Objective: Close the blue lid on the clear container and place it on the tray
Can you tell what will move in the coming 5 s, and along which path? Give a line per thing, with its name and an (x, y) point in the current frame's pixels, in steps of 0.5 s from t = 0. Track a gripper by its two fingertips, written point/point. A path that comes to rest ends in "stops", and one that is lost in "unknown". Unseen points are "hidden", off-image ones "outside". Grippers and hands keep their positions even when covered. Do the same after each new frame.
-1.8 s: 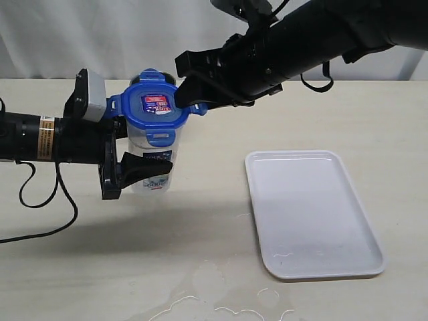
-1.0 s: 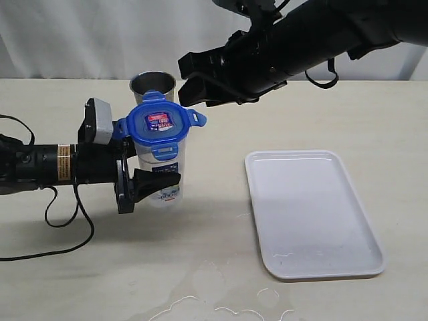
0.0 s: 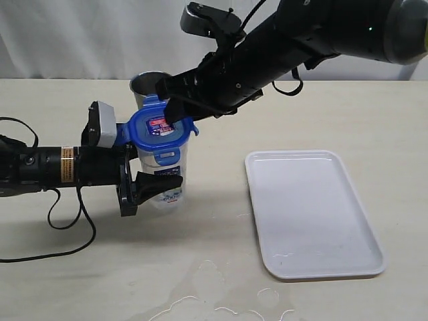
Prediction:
clear plastic container: (163, 167) (159, 168) (157, 168) (155, 167) (161, 169) (160, 167) (160, 169) (160, 170) (158, 170) (154, 167) (152, 165)
blue snap-on lid: (159, 128) (152, 131) (149, 131) (146, 130) (154, 130) (152, 126) (152, 129) (153, 132) (151, 133) (146, 130) (143, 127)
left gripper: (183, 181)/(175, 144) (179, 182)/(171, 146) (177, 182)/(169, 145) (175, 181)/(167, 144) (182, 182)/(174, 146) (182, 179)/(174, 144) (182, 181)/(174, 145) (181, 181)/(173, 146) (180, 181)/(172, 146) (176, 177)/(169, 143) (175, 176)/(168, 141)
right gripper: (169, 122)/(165, 115) (167, 125)/(164, 118) (164, 125)/(161, 118) (160, 124)/(157, 117) (169, 122)/(165, 115) (171, 112)/(166, 106) (160, 141)/(155, 136) (159, 158)/(154, 152) (157, 165)/(152, 159) (148, 165)/(143, 159) (140, 167)/(134, 161)

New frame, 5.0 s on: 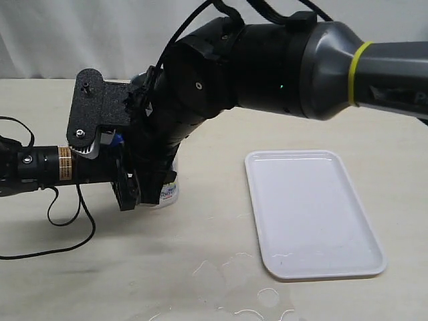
clear plastic container: (152, 165) (159, 170) (158, 170) (155, 167) (152, 165) (149, 161) (149, 162) (152, 168) (155, 174) (156, 179) (153, 182)
blue snap-on lid: (143, 127) (152, 130) (151, 129) (148, 128) (146, 126) (142, 123) (143, 126) (148, 143) (154, 161) (157, 175) (154, 180)
left gripper: (176, 176)/(168, 141) (181, 180)/(173, 145) (179, 178)/(172, 144) (176, 176)/(169, 142) (173, 172)/(166, 139) (170, 168)/(163, 135) (170, 170)/(164, 136) (173, 181)/(168, 141) (176, 193)/(173, 147) (177, 203)/(175, 152) (175, 209)/(174, 156)
right gripper: (139, 167)/(134, 162) (160, 160)/(155, 155) (163, 159)/(158, 154) (163, 156)/(158, 150) (162, 153)/(156, 148) (159, 151)/(153, 146) (157, 151)/(152, 146) (158, 155)/(152, 150) (159, 159)/(152, 154) (161, 165)/(154, 160) (167, 175)/(160, 170)

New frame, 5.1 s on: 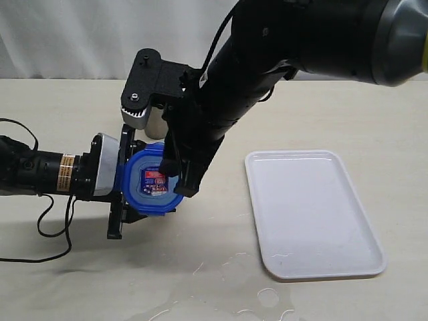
clear plastic container: (153, 183) (151, 191) (156, 181) (159, 174) stops
blue snap-on lid: (154, 181) (151, 193) (156, 173) (162, 158) (170, 149) (178, 143) (180, 142) (175, 141) (174, 142) (182, 147) (177, 142)
left gripper: (175, 209)/(174, 156) (171, 217)/(174, 165) (176, 206)/(175, 155) (180, 198)/(176, 148) (180, 195)/(176, 148) (180, 192)/(175, 147) (180, 191)/(175, 147) (181, 190)/(176, 145) (180, 190)/(175, 146) (177, 195)/(175, 149) (180, 191)/(176, 146)
right gripper: (168, 176)/(161, 171) (167, 187)/(160, 183) (174, 178)/(167, 174) (179, 170)/(172, 166) (179, 161)/(172, 157) (183, 157)/(176, 153) (191, 159)/(185, 155) (188, 142)/(182, 139) (189, 139)/(183, 136) (195, 155)/(189, 152) (221, 125)/(215, 122)

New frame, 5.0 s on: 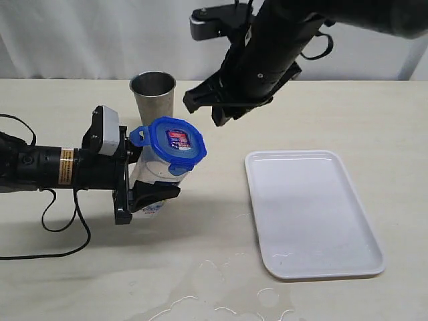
clear plastic container: (161, 172) (164, 173) (163, 172) (162, 171) (161, 171) (162, 170) (167, 169) (170, 164) (173, 159) (180, 158) (189, 159)
blue snap-on lid: (177, 142) (183, 143) (184, 143) (185, 144) (185, 143) (188, 142) (191, 139) (193, 135) (196, 130) (193, 121) (189, 110)
left gripper: (180, 191)/(176, 146) (183, 192)/(178, 148) (182, 191)/(177, 147) (181, 190)/(175, 147) (181, 189)/(175, 146) (181, 187)/(176, 145) (186, 185)/(179, 142) (190, 182)/(182, 138) (193, 180)/(185, 135) (201, 173)/(192, 133) (211, 165)/(200, 133)
right gripper: (221, 125)/(215, 122) (154, 121)/(148, 118) (157, 130)/(151, 127) (160, 139)/(154, 135) (161, 140)/(155, 137) (166, 142)/(159, 138) (160, 142)/(154, 138) (188, 136)/(183, 130) (215, 130)/(211, 121) (244, 89)/(239, 79) (274, 40)/(268, 30)

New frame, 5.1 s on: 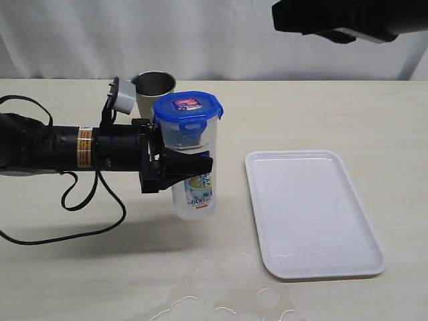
clear plastic container: (191, 159) (261, 142) (306, 148) (289, 140) (293, 136) (310, 134) (332, 132) (329, 152) (325, 165) (320, 175) (320, 177)
blue snap-on lid: (188, 108) (263, 87) (332, 138) (320, 174) (321, 174) (341, 146) (365, 112) (343, 114) (333, 122) (330, 136) (330, 138)
left gripper: (213, 164)/(202, 132) (288, 152)/(274, 115) (312, 173)/(310, 123) (288, 159)/(314, 131) (288, 154)/(321, 134) (316, 152)/(325, 123) (352, 150)/(329, 109) (354, 160)/(334, 126) (354, 173)/(334, 139) (351, 189)/(331, 149) (349, 196)/(327, 148)
right gripper: (280, 30)/(274, 20) (306, 52)/(300, 36) outside outside outside outside outside (415, 49)/(411, 29) stops

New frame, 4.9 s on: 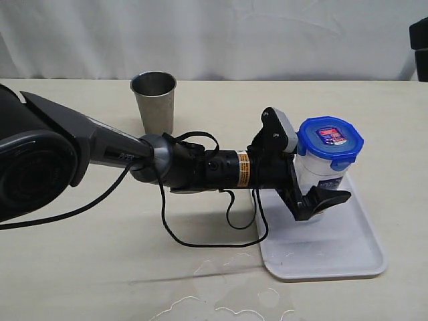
left gripper: (351, 195)/(329, 148) (342, 204)/(319, 148) (316, 202)/(295, 153) (281, 157)/(277, 138) outside outside outside outside outside outside outside

